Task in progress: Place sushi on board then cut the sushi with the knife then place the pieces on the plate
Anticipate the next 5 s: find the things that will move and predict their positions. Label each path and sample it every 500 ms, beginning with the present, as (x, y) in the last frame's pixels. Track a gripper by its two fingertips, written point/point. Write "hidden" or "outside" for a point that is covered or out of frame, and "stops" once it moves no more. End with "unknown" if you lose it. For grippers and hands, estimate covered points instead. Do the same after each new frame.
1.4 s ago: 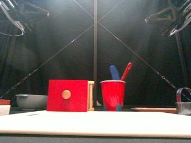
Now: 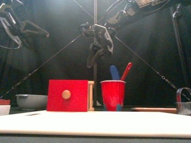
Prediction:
robot's left gripper: (44, 36)/(44, 36) (44, 37)/(44, 37) (43, 39)/(43, 39) (43, 39)/(43, 39) (42, 42)/(42, 42) (41, 42)/(41, 42) (41, 42)/(41, 42) (41, 43)/(41, 43) stops
robot's right gripper: (88, 61)/(88, 62) (81, 63)/(88, 71) (69, 66)/(79, 74) (66, 69)/(76, 77) (66, 69)/(76, 76) (66, 72)/(76, 78) (65, 70)/(75, 77) (65, 70)/(75, 76) (66, 69)/(76, 75) (67, 75)/(77, 80) (64, 77)/(75, 81)

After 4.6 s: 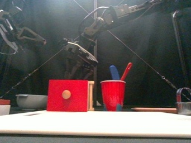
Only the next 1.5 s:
robot's right gripper: (66, 76)/(77, 80) (64, 77)/(75, 81) (66, 79)/(74, 82) (70, 63)/(77, 67)

